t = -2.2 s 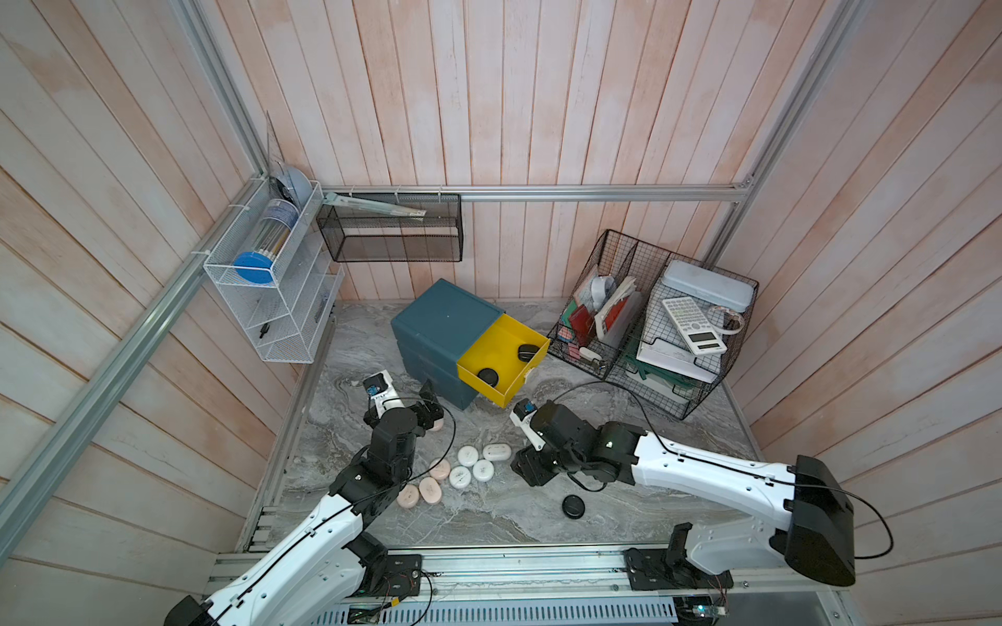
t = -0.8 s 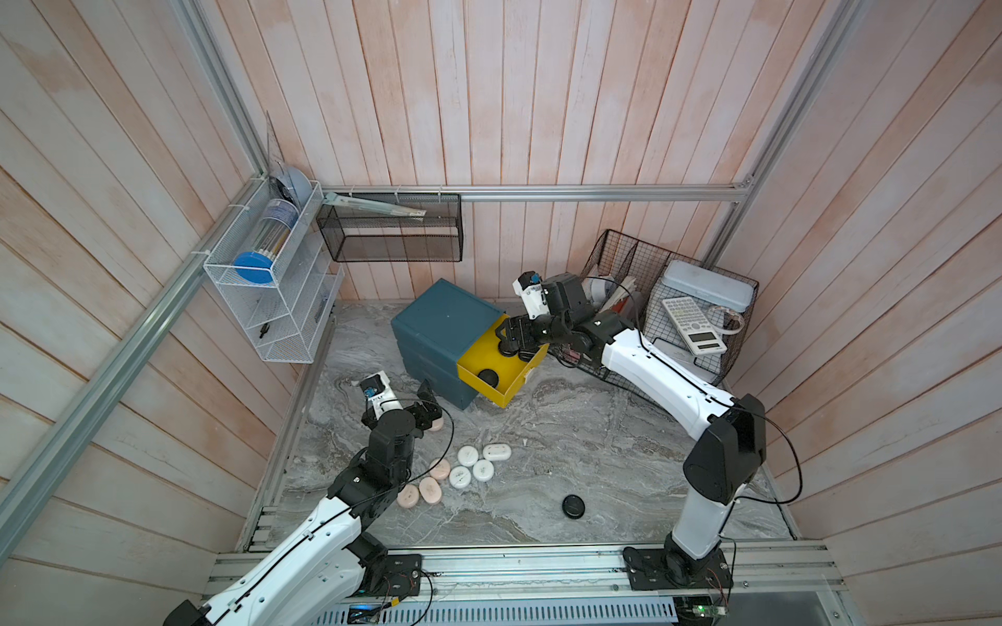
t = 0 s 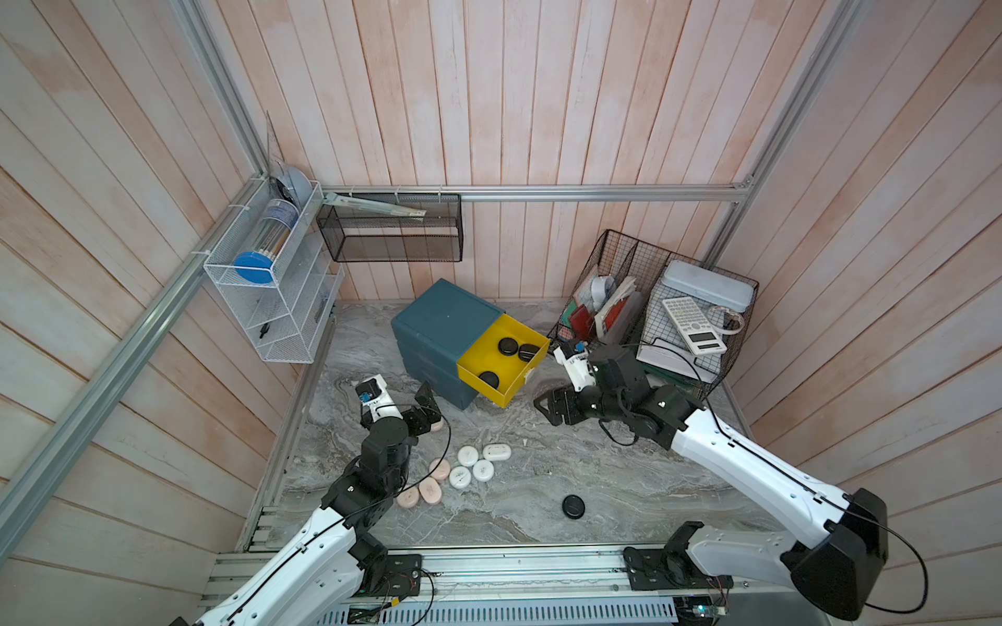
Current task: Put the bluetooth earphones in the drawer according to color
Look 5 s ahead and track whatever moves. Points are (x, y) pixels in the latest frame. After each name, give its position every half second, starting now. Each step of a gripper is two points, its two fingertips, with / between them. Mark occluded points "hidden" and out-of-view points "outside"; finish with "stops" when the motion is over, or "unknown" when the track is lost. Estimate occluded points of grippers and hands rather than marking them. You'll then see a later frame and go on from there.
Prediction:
black round earphone case: (573, 505) (573, 505) (573, 505) (573, 505) hidden hidden hidden hidden (493, 355) stops
robot's left gripper: (388, 398)/(427, 383) (391, 397)/(429, 383) (392, 397)/(430, 383) (392, 397)/(430, 383) (391, 396)/(430, 383) (391, 396)/(429, 382) (390, 395)/(428, 382) (390, 395)/(428, 382) (389, 395)/(427, 381) (388, 397)/(427, 383) (391, 374)/(431, 357)
robot's right gripper: (534, 404)/(561, 394) (548, 467)/(575, 460) (555, 499)/(584, 490) (554, 510)/(580, 500) (562, 517)/(584, 507) (557, 503)/(577, 494) (548, 442)/(570, 436) (525, 362)/(547, 356) (491, 340)/(510, 335) (483, 342)/(509, 333) (536, 354)/(560, 348)

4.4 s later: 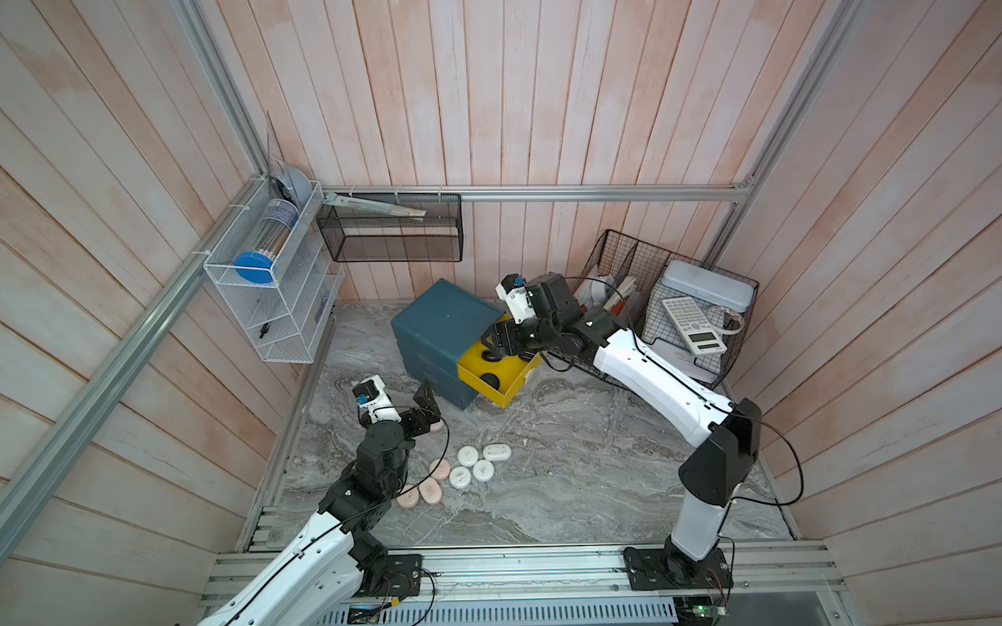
black round earphone case: hidden hidden (507, 346) (507, 346) (505, 344) (496, 337) (488, 333) (487, 332) hidden hidden hidden
black round earphone case: (492, 354) (493, 360) (495, 365) (495, 365) (493, 363) (483, 357) (471, 352) (471, 352) hidden hidden hidden
yellow drawer: (503, 360) (503, 360) (503, 360) (503, 360) (500, 359) (488, 351) (474, 341) (470, 339) (463, 335) stops
robot's left gripper: (389, 396)/(427, 382) (391, 379)/(430, 361) (384, 353)/(425, 334) (389, 351)/(429, 335) (398, 350)/(435, 334) (404, 349)/(439, 333) (407, 349)/(441, 333) (408, 349)/(442, 334) (408, 349)/(443, 334) (411, 349)/(446, 334) (415, 353)/(450, 338)
robot's right gripper: (480, 341)/(506, 332) (529, 351)/(553, 344) (558, 376)/(574, 374) (546, 373)/(558, 372) (527, 368)/(536, 368) (511, 356)/(519, 356) (490, 341)/(496, 342) (512, 337)/(518, 339) (485, 339)/(491, 341) (485, 342)/(490, 344) (504, 354)/(511, 357)

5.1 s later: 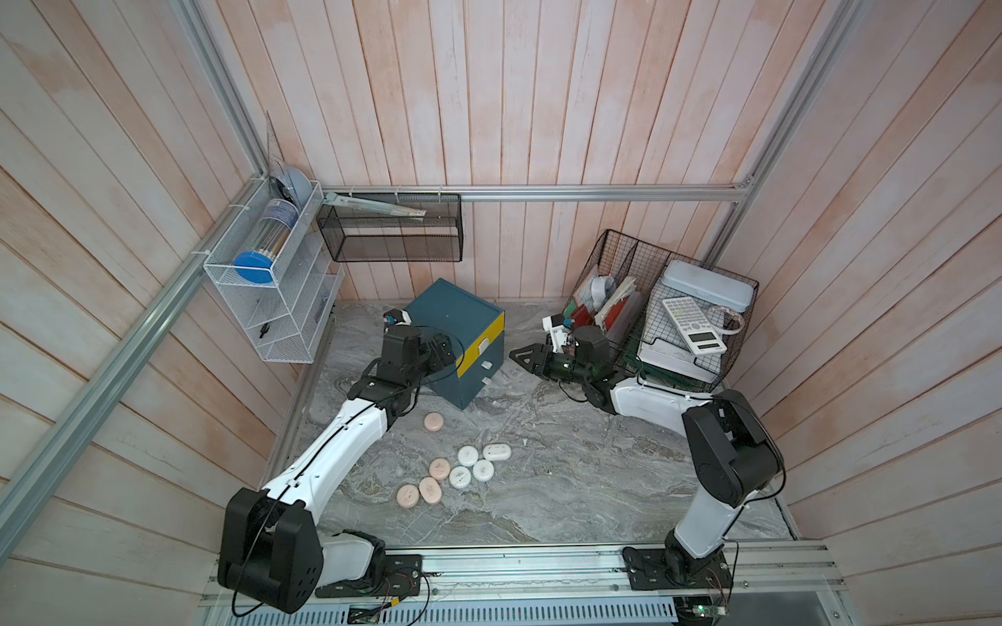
teal drawer: (465, 354) (465, 354) (465, 354) (468, 356) (472, 358) (480, 364) (495, 374) stops
robot's left gripper: (414, 355)/(449, 340) (403, 355)/(438, 338) (405, 353)/(439, 336) (406, 353)/(440, 336) (406, 351)/(440, 334) (406, 343)/(438, 326) (407, 338)/(439, 321) (406, 339)/(438, 321) (396, 348)/(429, 330) (379, 389)/(413, 366) (383, 433)/(417, 411)
robot's right gripper: (509, 355)/(517, 360) (493, 357)/(501, 364) (484, 360)/(491, 367) (482, 361)/(486, 366) (484, 366)/(485, 366) (503, 378)/(504, 378) (515, 389)/(516, 390) (520, 393)/(521, 393) (522, 396)/(526, 397) (527, 399)/(546, 402) (544, 401)/(573, 402)

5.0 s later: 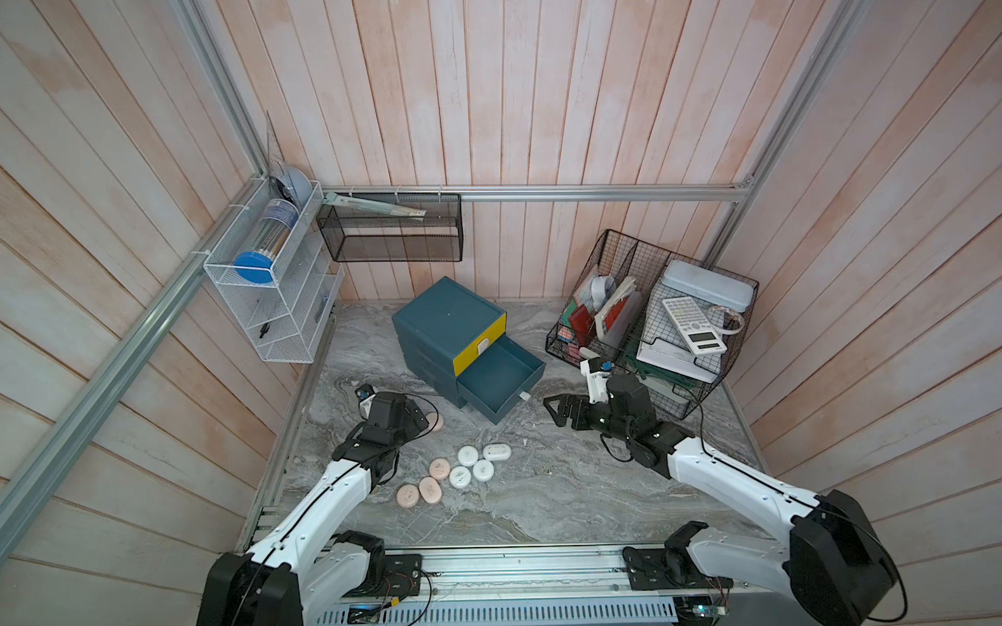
robot's left gripper: (383, 433)/(417, 411) (400, 428)/(434, 414) (410, 424)/(442, 412) (418, 420)/(438, 413) (425, 417)/(441, 412) (419, 425)/(447, 416) (427, 425)/(448, 419) (429, 426)/(451, 420) (435, 427)/(455, 423) (459, 402)/(482, 401) (480, 369)/(502, 369)
robot's right gripper: (544, 401)/(573, 402) (557, 401)/(588, 404) (559, 404)/(591, 407) (560, 405)/(591, 408) stops

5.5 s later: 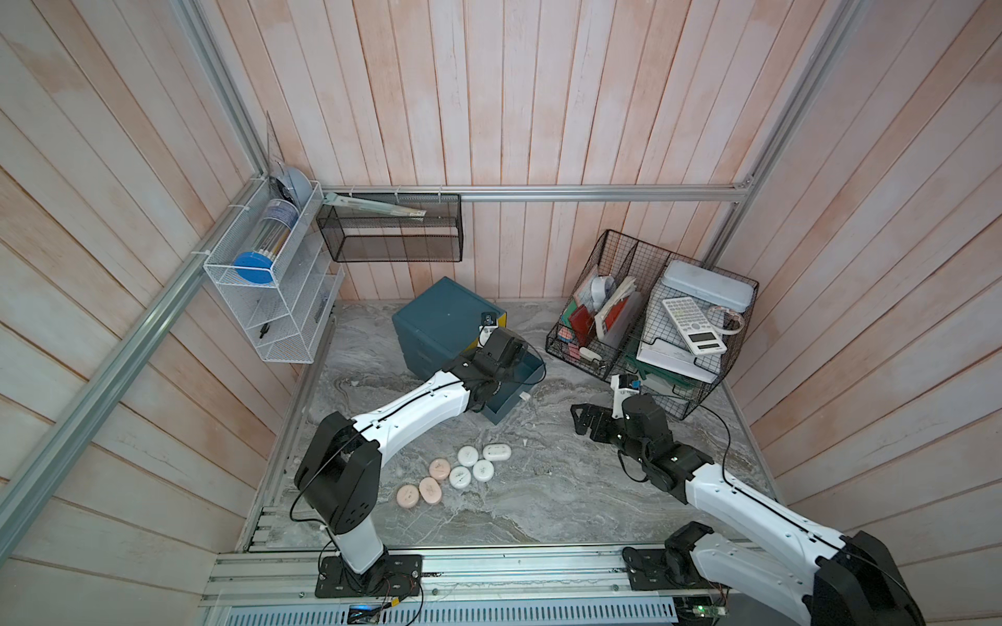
pink round earphone case: (407, 496) (407, 496) (407, 496) (407, 496) (407, 496) hidden hidden hidden hidden hidden (416, 473)
robot's left gripper: (481, 357)/(504, 357) (467, 356)/(509, 353) (417, 409)/(457, 394) (391, 469)/(422, 442) (392, 494)/(417, 467) (392, 506)/(412, 483) (398, 497)/(413, 479) (392, 497)/(418, 466) (397, 512)/(420, 482) (399, 506)/(414, 486) (405, 453)/(419, 434)

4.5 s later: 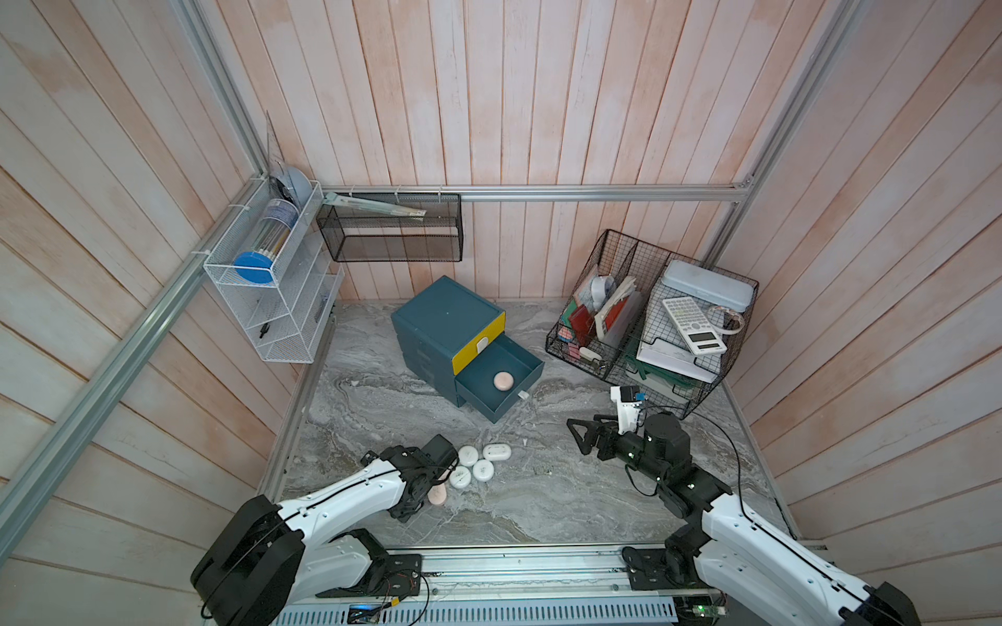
pink round earphone case: hidden (416, 473) (416, 473) hidden hidden hidden hidden hidden hidden (492, 396) (492, 396)
robot's left gripper: (399, 506)/(414, 486) (405, 453)/(419, 434) (388, 479)/(416, 444) (400, 488)/(428, 458) (404, 483)/(424, 462) (403, 478)/(419, 462) (424, 423)/(441, 406) (467, 376)/(487, 364) (462, 361)/(495, 349) (400, 378)/(435, 358) (365, 413)/(390, 385)
robot's right gripper: (568, 421)/(595, 417) (569, 421)/(595, 417) (567, 422)/(594, 419) (566, 422)/(593, 419) (566, 423)/(593, 420) (566, 422)/(593, 419) (566, 423)/(593, 420) (566, 420)/(593, 420) (558, 424)/(579, 421) (529, 440)/(545, 428) (474, 455)/(488, 439)

